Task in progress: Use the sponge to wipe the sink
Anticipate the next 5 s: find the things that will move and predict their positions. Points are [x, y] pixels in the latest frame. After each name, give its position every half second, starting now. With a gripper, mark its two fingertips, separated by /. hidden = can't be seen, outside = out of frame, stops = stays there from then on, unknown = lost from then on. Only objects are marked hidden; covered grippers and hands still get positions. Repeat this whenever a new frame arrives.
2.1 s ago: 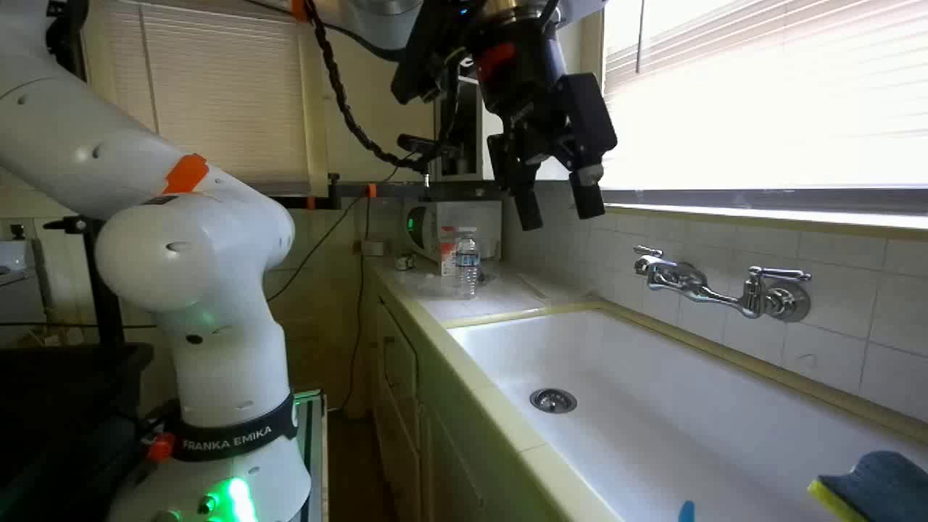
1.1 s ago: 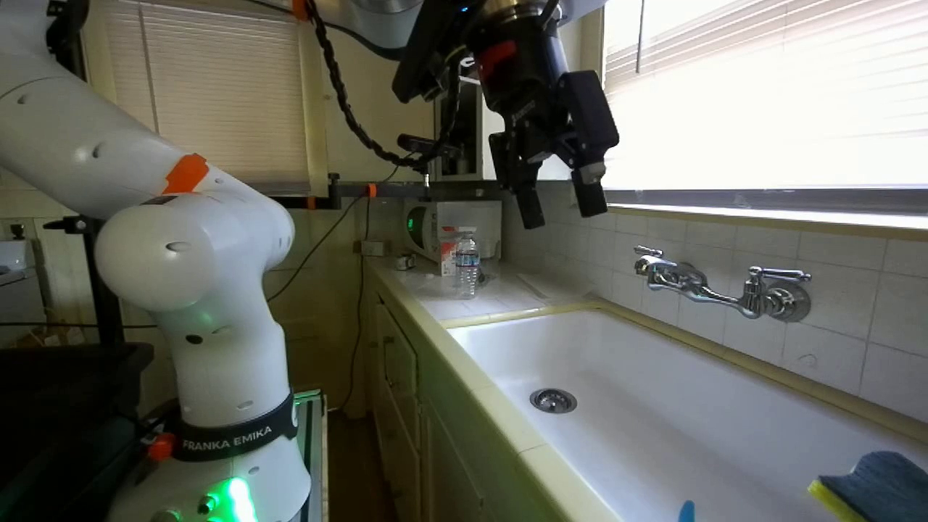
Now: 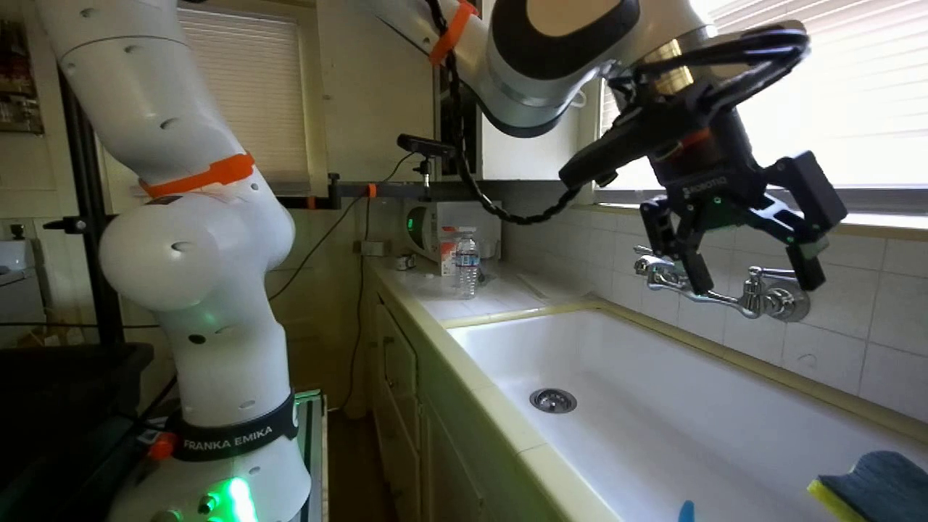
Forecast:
gripper: [810, 284]/[708, 291] [835, 310]/[727, 311] [827, 340]/[726, 325] [860, 383]/[758, 356] [895, 433]/[787, 398] [912, 475]/[802, 434] [914, 498]/[833, 465] [900, 482]/[879, 474] [920, 487]/[876, 470] outside/[856, 463] outside/[845, 467]

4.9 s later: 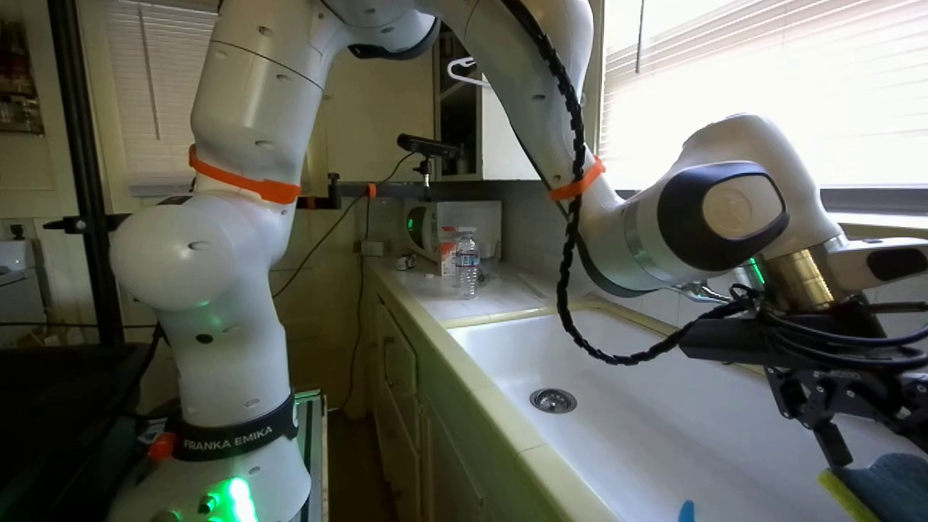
yellow and blue sponge: [887, 493] [886, 495] [886, 496] [871, 449] [856, 402] [775, 414] [710, 440] [668, 471] [662, 490] [643, 479] [623, 462]
gripper: outside/[845, 465] outside/[842, 480] outside/[886, 506] outside/[925, 488] [875, 411]/[861, 408] [742, 392]/[732, 389] [700, 437]/[689, 432] [676, 487]/[665, 479] [678, 515]/[666, 506] [649, 497]/[640, 489] [628, 482]/[621, 475]

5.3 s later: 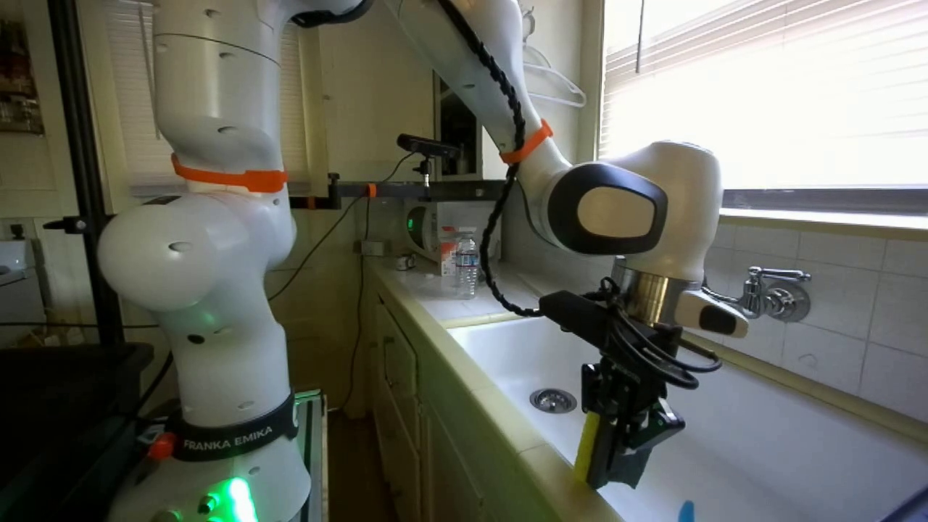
yellow and blue sponge: [612, 452] [594, 433] [589, 427] [581, 422] [555, 399] [536, 386] [527, 377] [521, 368] [519, 361] [518, 355] [513, 356]
gripper: [614, 468]/[607, 462] [595, 451]/[589, 446] [592, 443]/[586, 438] [587, 441]/[581, 435] [559, 413]/[553, 409] [539, 398]/[534, 395] [525, 385]/[519, 382] [518, 378]/[513, 374] [522, 374]/[517, 370] [516, 365]/[511, 361] [512, 366]/[507, 363]

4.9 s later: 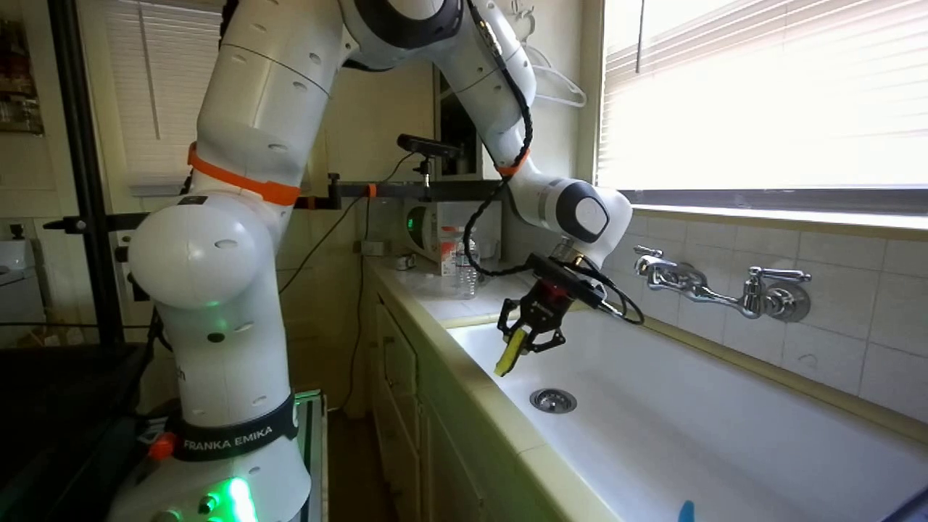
yellow and blue sponge: [512, 352] [516, 366] [522, 374] [533, 390] [549, 411] [559, 427] [563, 454] [561, 452] [567, 418] [561, 414] [576, 436]
gripper: [510, 364]/[505, 360] [514, 377]/[509, 373] [517, 388]/[512, 384] [533, 408]/[527, 403] [554, 436]/[548, 431] [566, 457]/[560, 450] [574, 489]/[567, 482] [568, 495]/[562, 486] [572, 437]/[566, 432] [560, 428]/[553, 424] [579, 458]/[572, 453]

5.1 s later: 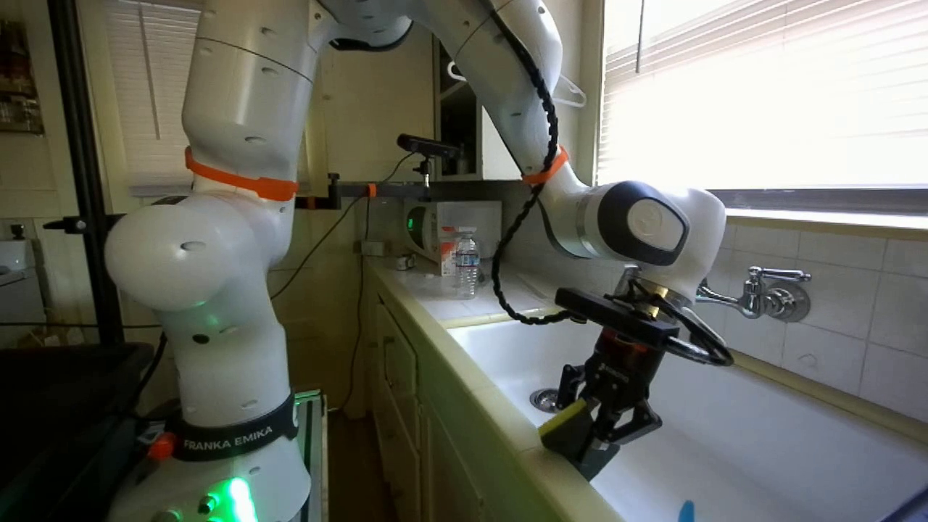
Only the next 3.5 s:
yellow and blue sponge: [579, 439] [603, 463] [623, 478] [665, 472] [712, 462] [726, 474] [735, 484] hidden
gripper: [582, 463]/[575, 458] [610, 494]/[602, 487] [633, 521]/[624, 513] [673, 501]/[664, 494] [722, 481]/[712, 476] [736, 492]/[727, 487] [750, 502]/[728, 489] [776, 496]/[714, 464]

